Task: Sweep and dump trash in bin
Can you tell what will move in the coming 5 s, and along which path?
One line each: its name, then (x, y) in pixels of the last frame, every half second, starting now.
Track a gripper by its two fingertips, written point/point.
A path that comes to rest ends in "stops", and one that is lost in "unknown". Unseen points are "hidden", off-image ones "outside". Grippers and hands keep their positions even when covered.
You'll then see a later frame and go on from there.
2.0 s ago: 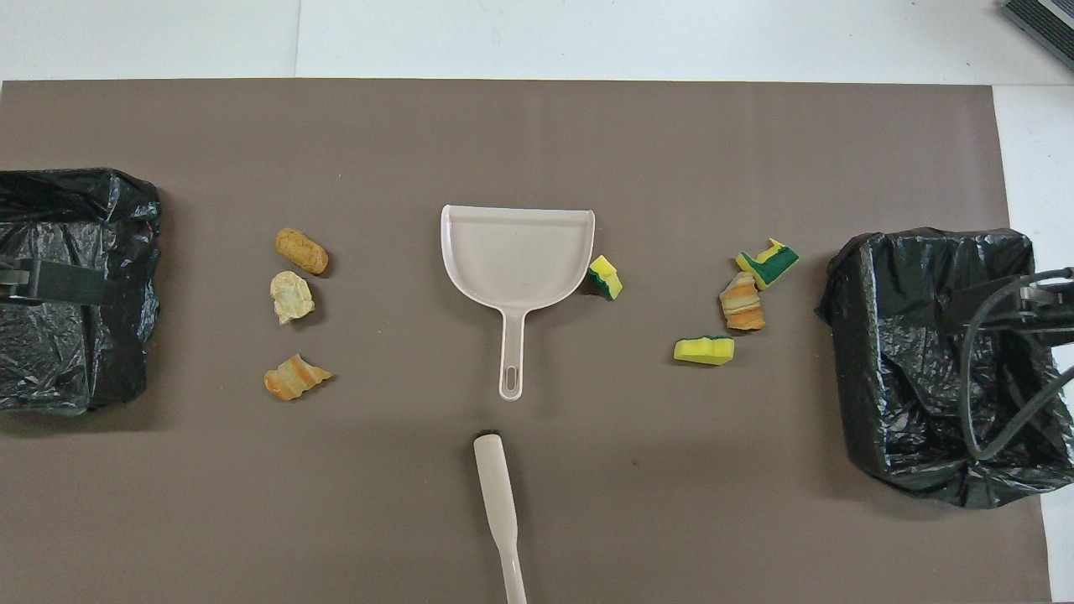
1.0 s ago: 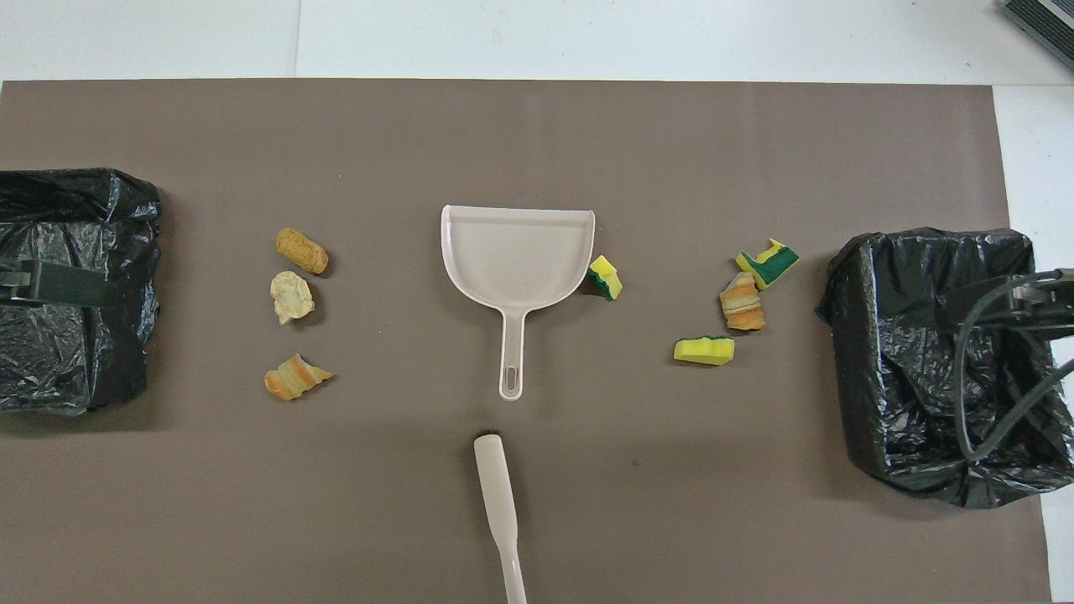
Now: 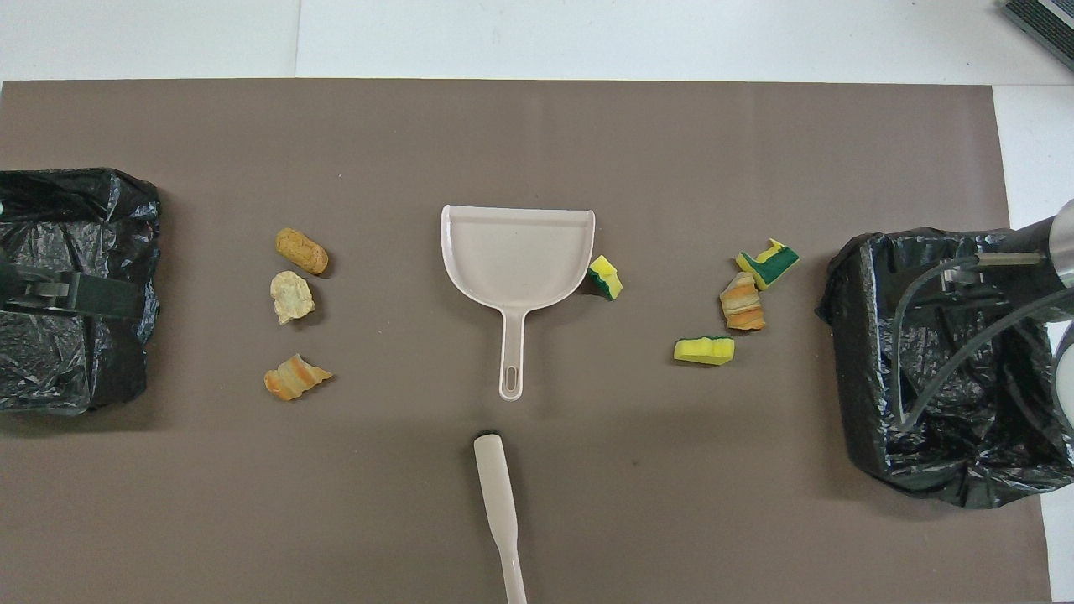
beige hand brush: (502, 525) (502, 525) (502, 525) (502, 525) (502, 525) (502, 525) (502, 525) (504, 525) (505, 525) (496, 526) (426, 485)
robot's left gripper: (147, 308)/(50, 303) (229, 341)/(134, 338) (281, 380)/(186, 379) (336, 415)/(243, 415) (429, 482)/(345, 489) (544, 563)/(472, 570) (551, 570)/(485, 579) (535, 571)/(497, 578) (524, 573)/(506, 576) (481, 580)/(461, 579) (310, 465)/(288, 462)
robot's right gripper: (978, 301)/(890, 300) (962, 308)/(875, 308) (935, 319)/(850, 321) (900, 325)/(819, 331) (829, 311)/(754, 322) (774, 303)/(703, 314) (770, 305)/(699, 316) (769, 306)/(699, 317) (769, 307)/(699, 318) (730, 305)/(659, 309) (643, 326)/(575, 321)

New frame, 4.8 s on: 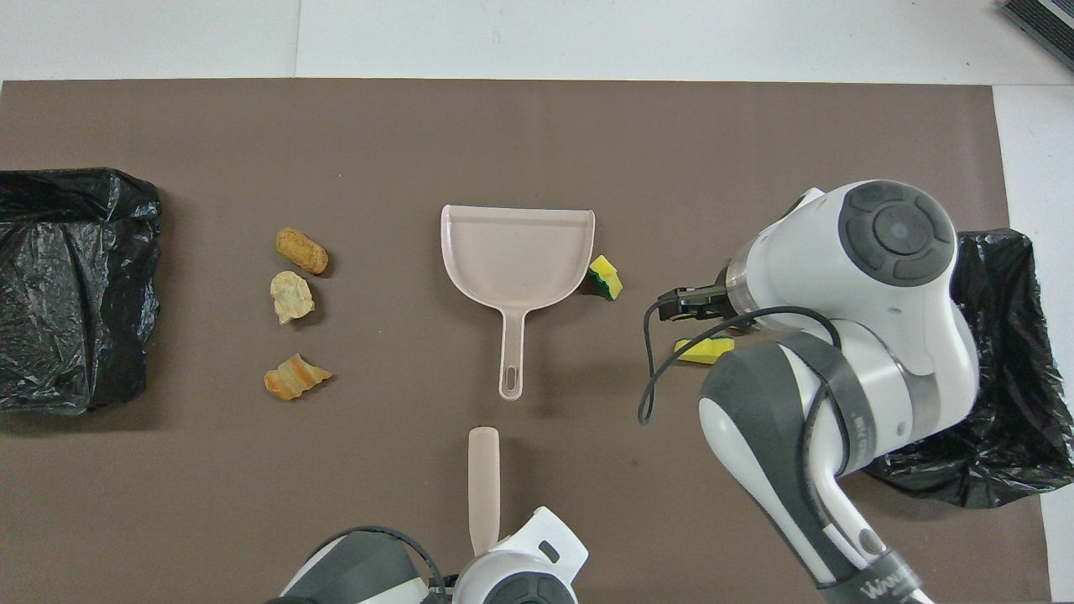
beige dustpan: (517, 273) (517, 273) (517, 273) (517, 273) (517, 273) (517, 273) (519, 273) (543, 255) (558, 290) (552, 306) (537, 312)
beige hand brush: (485, 527) (319, 408) (189, 313) (187, 304) (191, 306) (193, 314) (193, 314) (205, 320) (281, 354) (286, 339) (254, 300)
striped pastry piece: (292, 297) (292, 297) (292, 297) (292, 297) (292, 297) (292, 297) (292, 297) (292, 297) (322, 294) (342, 292) (357, 290)
robot's left gripper: (374, 509)/(353, 507) (215, 390)/(193, 386) (166, 344)/(145, 340) (184, 351)/(164, 347) (194, 347)/(173, 347) (200, 355)/(179, 356) (208, 355)/(187, 358) (236, 377)/(217, 380) (308, 399)/(289, 401) (278, 363)/(259, 366) (220, 320)/(201, 317)
robot's right gripper: (683, 313)/(614, 312) (578, 344)/(511, 339) (533, 343)/(474, 340) (532, 344)/(488, 342) (534, 351)/(492, 349) (525, 347)/(501, 346) (542, 342)/(522, 344) (622, 313)/(602, 325) (639, 310)/(629, 330) (631, 306)/(628, 327) (616, 298)/(616, 319)

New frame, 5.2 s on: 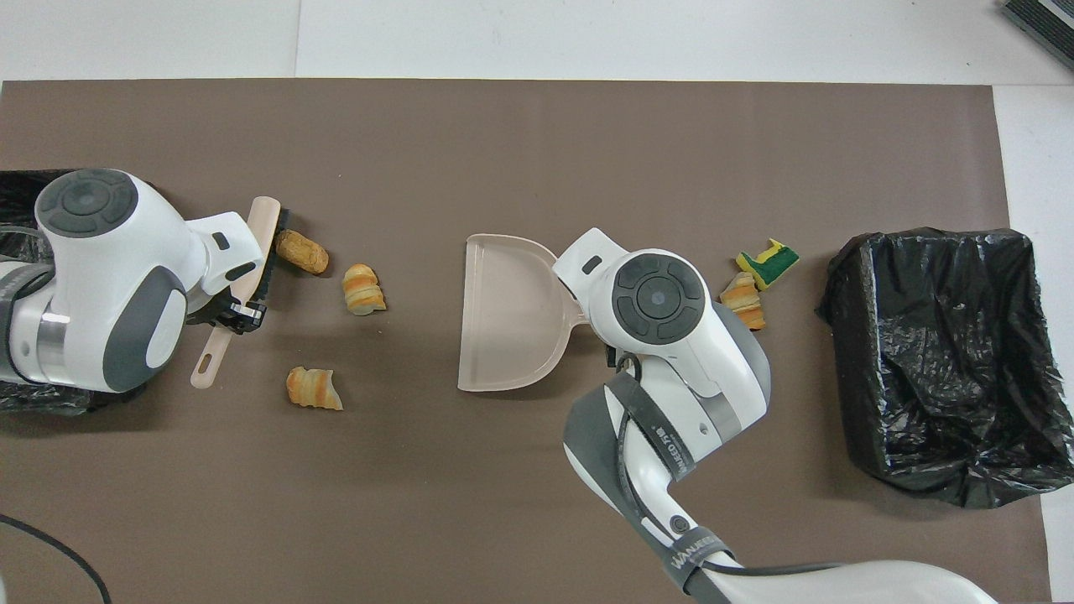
beige dustpan: (532, 314) (532, 317) (532, 323) (532, 328) (529, 330) (524, 334) stops
beige hand brush: (242, 285) (253, 292) (291, 344) (330, 397) (272, 418) (352, 418) (449, 410) (409, 369) (368, 317) (374, 276) (411, 337)
brown nugget: (302, 250) (315, 258) (371, 266) (427, 275) (431, 275) (431, 275) (430, 273) (430, 273) (430, 273) (430, 273) (455, 325)
striped pastry piece: (362, 289) (362, 289) (401, 309) (440, 329) (443, 331) (445, 329) (467, 309) (487, 302) stops
striped pastry piece: (314, 388) (314, 388) hidden hidden (321, 388) (369, 387) (479, 368) (513, 366) stops
robot's left gripper: (238, 325)/(220, 321) (304, 357)/(287, 354) (387, 401)/(370, 398) (365, 438)/(345, 438) (283, 462)/(264, 470) (368, 448)/(351, 453) (474, 445)/(457, 449) (439, 432)/(420, 434) (329, 312)/(311, 306) (354, 306)/(340, 298) (391, 378)/(376, 372)
robot's right gripper: (610, 301)/(610, 322) (612, 314)/(613, 335) (612, 314)/(613, 334) (612, 314)/(613, 334) (608, 311)/(609, 331) (604, 313)/(605, 333) (598, 312)/(600, 333) (598, 312)/(600, 333) (598, 314)/(600, 334) (601, 324)/(601, 344) (602, 326)/(601, 346)

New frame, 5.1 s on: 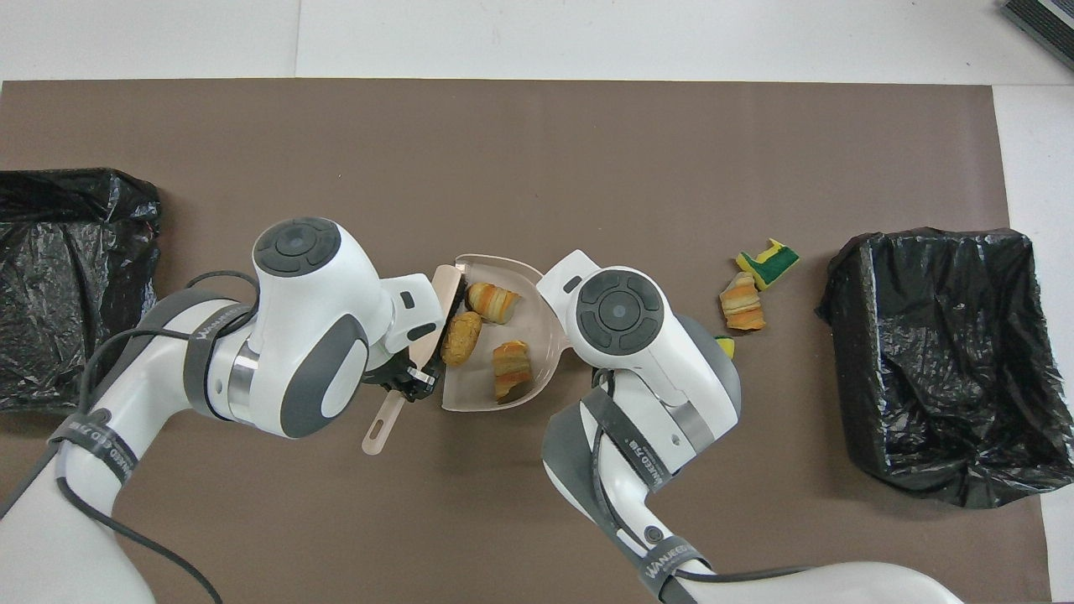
beige dustpan: (519, 336) (520, 335) (530, 326) (644, 298) (760, 279) (874, 303) (1025, 340) (1040, 331) (1057, 347) (970, 307) (812, 287)
beige hand brush: (420, 352) (409, 360) (365, 341) (281, 316) (210, 300) (200, 328) (200, 380) (205, 392) (216, 401) (222, 398) (230, 392)
brown nugget: (461, 337) (479, 346) (486, 338) (599, 315) (712, 303) (825, 331) (957, 366) (909, 358) (892, 375) (891, 376) hidden
striped pastry piece: (493, 302) (506, 306) (516, 299) (624, 271) (732, 252) (837, 276) (979, 310) (983, 304) (937, 338) hidden hidden
striped pastry piece: (512, 369) (515, 368) (523, 361) (638, 337) (753, 322) (868, 346) (1013, 377) (994, 364) (916, 362) (913, 362) hidden
robot's left gripper: (409, 390)/(393, 384) (407, 403)/(390, 398) (323, 371)/(303, 365) (248, 351)/(227, 347) (208, 353)/(187, 351) (191, 400)/(170, 398) (197, 432)/(176, 430) (208, 444)/(189, 442) (213, 446)/(193, 445) (217, 444)/(197, 443) (230, 439)/(210, 437)
robot's right gripper: (602, 326)/(601, 346) (602, 325)/(601, 345) (642, 308)/(639, 329) (753, 274)/(751, 297) (904, 262)/(906, 286) (1070, 290)/outside outside outside outside outside (930, 312)/(916, 333)

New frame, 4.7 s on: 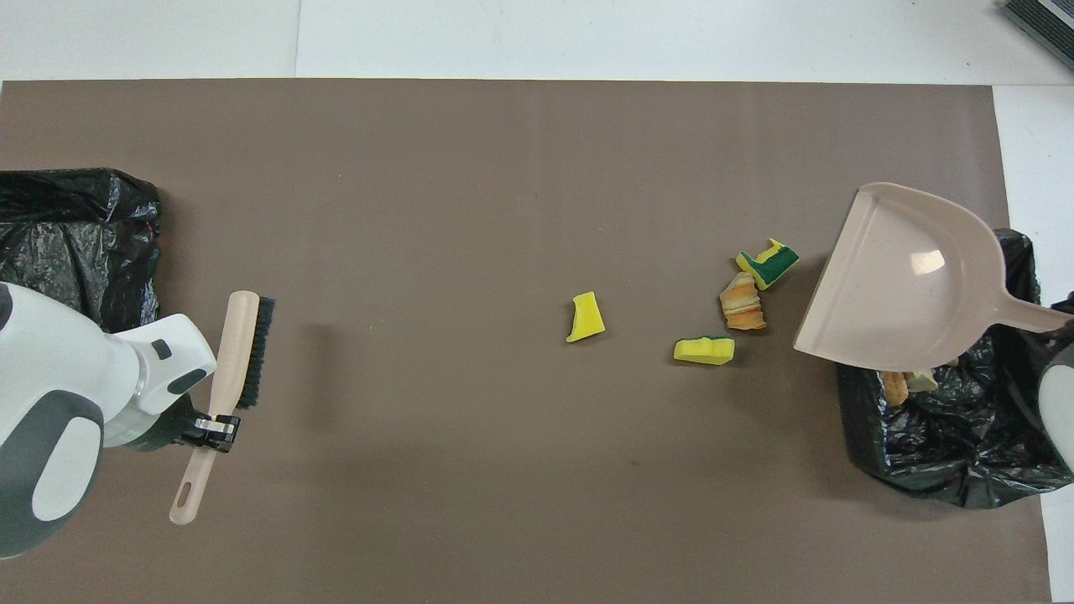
beige dustpan: (925, 287) (751, 287) (627, 321) (560, 377) (563, 357) (594, 278) (611, 215) (608, 208) (584, 209) (528, 232) (492, 245)
beige hand brush: (225, 396) (233, 390) (243, 384) (290, 403) (339, 427) (408, 453) (473, 472) (479, 473) stops
robot's left gripper: (221, 442)/(201, 440) (232, 437)/(212, 435) (243, 427)/(223, 426) (306, 450)/(286, 449) (342, 479)/(323, 478) (431, 495)/(412, 496) (489, 515)/(471, 515) (502, 505)/(463, 505) (444, 419)/(371, 426) (293, 351)/(217, 352) (175, 344)/(97, 340)
robot's right gripper: (1072, 307)/(1062, 332) (850, 326)/(833, 344) (675, 406)/(653, 418) (583, 488)/(561, 494) (594, 463)/(572, 467) (620, 364)/(597, 368) (645, 296)/(621, 300) (640, 297)/(616, 301) (619, 296)/(596, 300) (534, 326)/(513, 328) (509, 305)/(475, 306)

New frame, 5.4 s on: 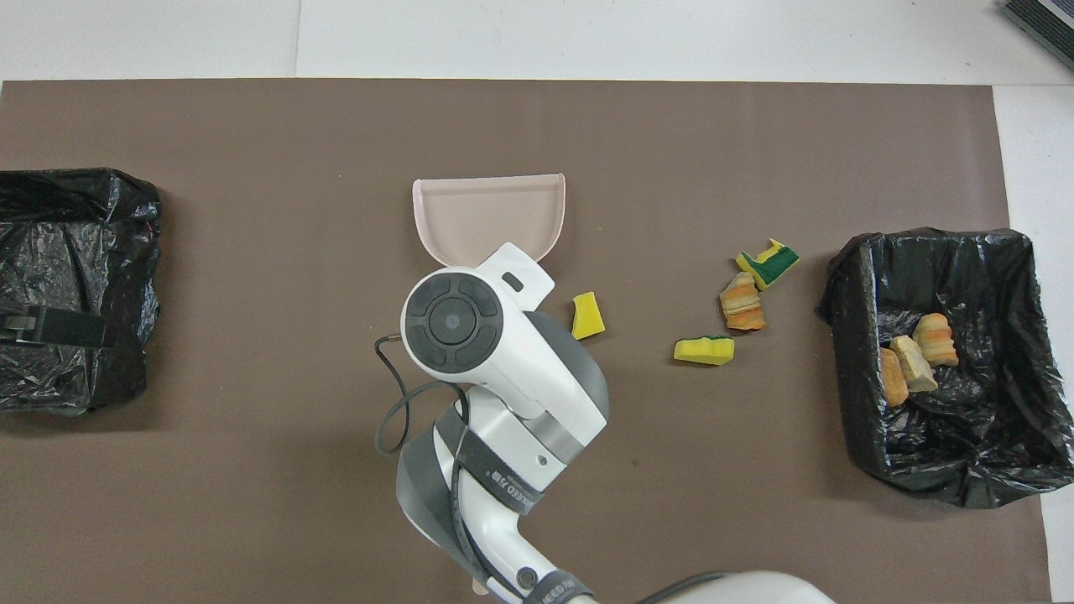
beige hand brush: (485, 473) hidden (485, 473) (485, 473) (496, 470) (557, 451) (666, 405) (804, 330) (807, 321) (760, 322) (723, 322)
green and yellow sponge piece: (769, 263) (769, 263) (769, 263) (769, 263) (769, 263) (769, 263) (769, 263) (769, 263) (762, 263) (733, 264) (695, 268)
striped pastry piece: (742, 302) (742, 302) (742, 302) (742, 302) (742, 302) (742, 302) (742, 302) (742, 302) (740, 302) (717, 306) (680, 312)
robot's left gripper: (104, 334)/(12, 328) (84, 323)/outside (93, 325)/outside (115, 319)/(18, 313) (227, 244)/(137, 249) (366, 195)/(293, 217) (507, 262)/(440, 271) (533, 307)/(470, 308) (516, 322)/(472, 321) (485, 326)/(463, 324) (392, 329)/(372, 316)
robot's right gripper: (516, 332)/(448, 337) (508, 467)/(439, 467) (512, 530)/(450, 524) (498, 526)/(469, 523) (521, 512)/(503, 509) (636, 470)/(616, 466) (735, 411)/(714, 409) (835, 371)/(816, 372) (833, 363)/(816, 366) (763, 366)/(747, 371) (710, 369)/(694, 373)

